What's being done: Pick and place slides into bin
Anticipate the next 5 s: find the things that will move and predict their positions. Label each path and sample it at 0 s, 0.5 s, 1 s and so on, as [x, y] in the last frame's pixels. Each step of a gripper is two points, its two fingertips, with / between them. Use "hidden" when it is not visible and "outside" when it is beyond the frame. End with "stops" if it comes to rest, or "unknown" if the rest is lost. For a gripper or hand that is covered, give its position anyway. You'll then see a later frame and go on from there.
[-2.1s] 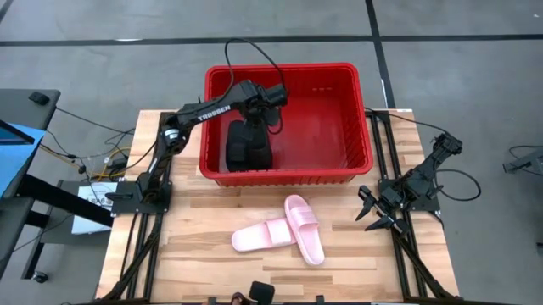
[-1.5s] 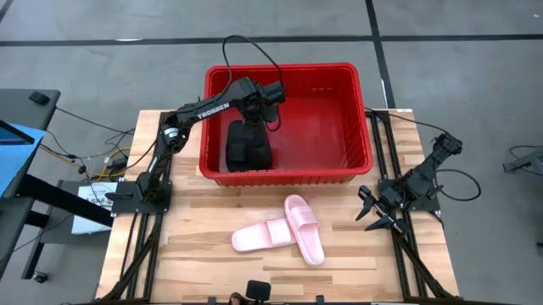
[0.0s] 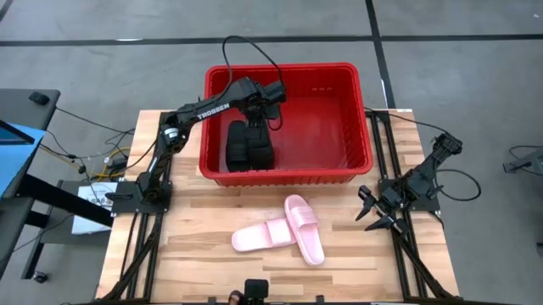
robot's left gripper: [255, 114]/[255, 121] [255, 115]/[255, 121] [258, 113]/[258, 119] [255, 111]/[256, 120] [256, 109]/[257, 120] [267, 107]/[269, 118] [267, 94]/[269, 109] [232, 132]/[233, 149] [222, 176]/[219, 193] [226, 188]/[222, 204] [226, 192]/[222, 208]

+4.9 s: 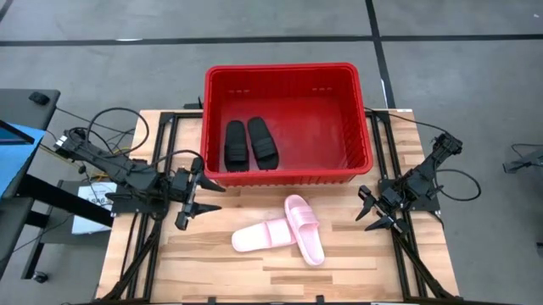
robot's right gripper: [364, 230]/[356, 221] [371, 225]/[361, 218] [357, 220]/[351, 214] [343, 237]/[339, 229] [332, 264]/[329, 253] [322, 272]/[319, 261] [320, 272]/[318, 260] [314, 263]/[314, 260] [313, 264]/[313, 263] [313, 266]/[312, 259] [309, 261]/[309, 254]

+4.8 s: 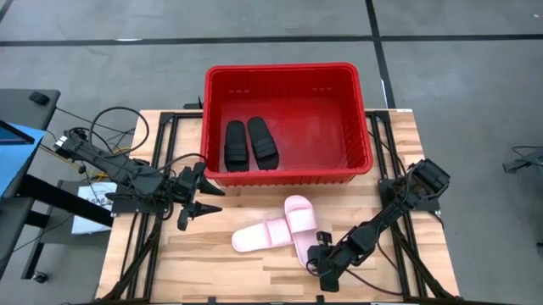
pink slide sandal: [303, 231] [303, 231] [303, 231] [304, 224] [307, 217] [308, 227] [307, 239] [304, 232] [307, 177] [319, 123] [327, 115]
robot's left gripper: [226, 195]/[222, 209] [226, 195]/[222, 209] [226, 195]/[222, 209] [226, 195]/[222, 209] [226, 195]/[222, 209] [225, 196]/[222, 210] [225, 196]/[222, 210] [225, 196]/[222, 210] [225, 196]/[222, 210] [225, 194]/[223, 208] [225, 184]/[225, 198]
robot's right gripper: [310, 262]/[310, 255] [308, 260]/[308, 254] [307, 255]/[307, 253] [308, 256]/[309, 256] [315, 252]/[315, 252] [312, 262]/[312, 262] [314, 266]/[314, 266] [319, 261]/[319, 261] [320, 210]/[320, 210] [328, 151]/[328, 151] [338, 136]/[338, 136]

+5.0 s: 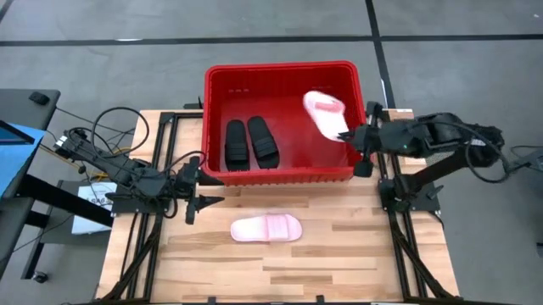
pink slide sandal: [327, 115] [322, 108] [322, 108] [322, 110] [322, 115] [322, 121] [322, 128] stops
robot's left gripper: [225, 184]/[225, 198] [224, 173]/[226, 186] [223, 169]/[226, 182] [222, 168]/[226, 181] [222, 168]/[226, 181] [222, 168]/[226, 181] [222, 168]/[226, 181] [222, 168]/[226, 181] [223, 170]/[226, 183] stops
robot's right gripper: [338, 136]/[338, 136] [331, 125]/[331, 125] [327, 118]/[327, 118] [325, 122]/[325, 122] [329, 127]/[329, 127] [330, 131]/[330, 131] [331, 134]/[331, 130] [331, 134]/[330, 131] [329, 123]/[329, 119] [347, 138]/[347, 133] [345, 194]/[345, 188]

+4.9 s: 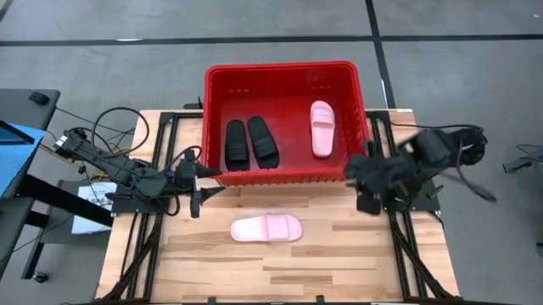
pink slide sandal: [266, 228] [266, 228] [266, 228] [266, 228] [266, 228] [266, 228] [266, 228] [267, 227] [269, 225] [282, 226] [303, 211]
robot's left gripper: [224, 173]/[226, 187] [224, 189]/[223, 203] [222, 215]/[215, 227] [229, 224]/[220, 227] [236, 235]/[226, 237] [241, 231]/[231, 234] [240, 231]/[230, 235] [240, 228]/[232, 232] [237, 229]/[236, 230] [255, 238]/[254, 239] [277, 242]/[277, 244]
robot's right gripper: [346, 185]/[346, 180] [337, 216]/[338, 211] [340, 237]/[340, 232] [343, 244]/[344, 239] [346, 246]/[346, 241] [349, 250]/[350, 245] [351, 252]/[352, 247] [353, 254]/[354, 249] [357, 258]/[358, 252] [373, 270]/[372, 264] [402, 280]/[400, 274]

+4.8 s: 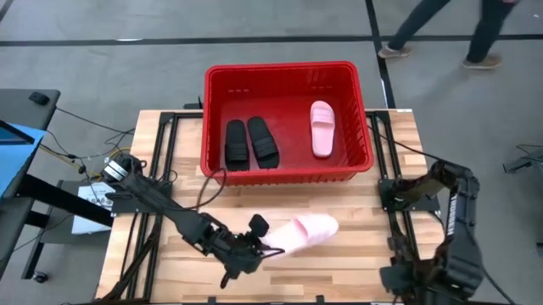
pink slide sandal: [297, 236] [312, 172] [299, 103] [296, 105] [294, 109] [293, 113] [291, 118] stops
robot's left gripper: [268, 249]/[267, 250] [289, 207]/[289, 209] [291, 141]/[291, 143] [294, 127]/[295, 128] [292, 134]/[292, 136] [287, 128]/[287, 129] [288, 132]/[288, 133] stops
robot's right gripper: [392, 278]/[390, 272] [410, 283]/[407, 277] [410, 283]/[408, 277] [408, 283]/[406, 276] [403, 280]/[402, 274] [398, 278]/[397, 272] [392, 275]/[392, 269] stops

